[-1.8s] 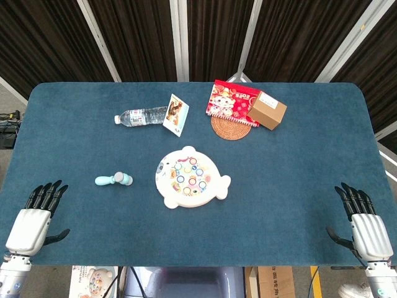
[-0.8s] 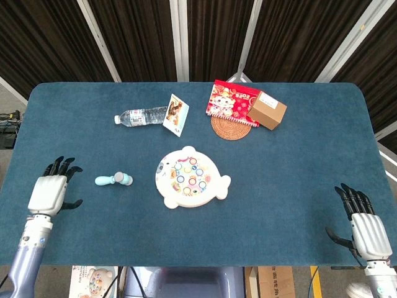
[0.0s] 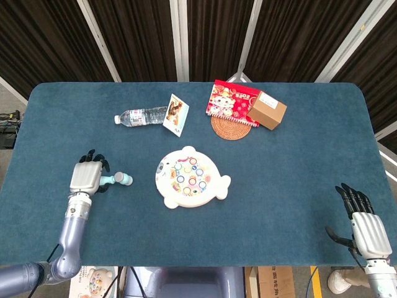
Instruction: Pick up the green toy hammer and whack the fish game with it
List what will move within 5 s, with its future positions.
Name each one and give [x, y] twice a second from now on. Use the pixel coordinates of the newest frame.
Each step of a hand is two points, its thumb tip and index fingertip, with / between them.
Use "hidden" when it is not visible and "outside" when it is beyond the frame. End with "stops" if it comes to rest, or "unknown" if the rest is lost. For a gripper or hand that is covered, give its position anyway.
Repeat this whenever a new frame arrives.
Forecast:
mint green toy hammer: [115, 179] [115, 179] [115, 179] [115, 179] [115, 177] [115, 175] [115, 173] [116, 167] [132, 153] [161, 149] [170, 153]
left robot hand: [109, 186]/[109, 171] [116, 184]/[117, 171] [118, 184]/[118, 171] [118, 183]/[118, 171] [118, 181]/[118, 169] [118, 179]/[118, 167] [118, 177]/[118, 166] [119, 171]/[119, 160] [135, 158]/[136, 146] [164, 155]/[168, 140] [174, 159]/[179, 145]

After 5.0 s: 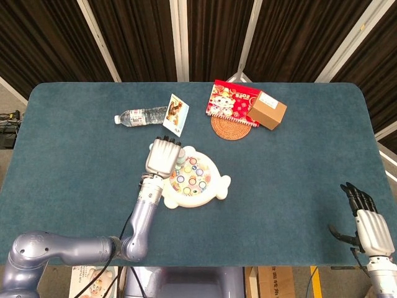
mint green toy hammer: [170, 153] [168, 157] [170, 156] [177, 156] [179, 158] [177, 158] [159, 157] [119, 166] [112, 173] [112, 179] [111, 179]
left robot hand: [174, 159]/[179, 145] [172, 163]/[177, 148] [174, 162]/[179, 148] [180, 161]/[186, 148] [183, 164]/[188, 150] [180, 164]/[186, 150] [163, 163]/[168, 149] [123, 170]/[126, 156] [115, 177]/[118, 163] [115, 183]/[117, 167] [114, 185]/[116, 166]

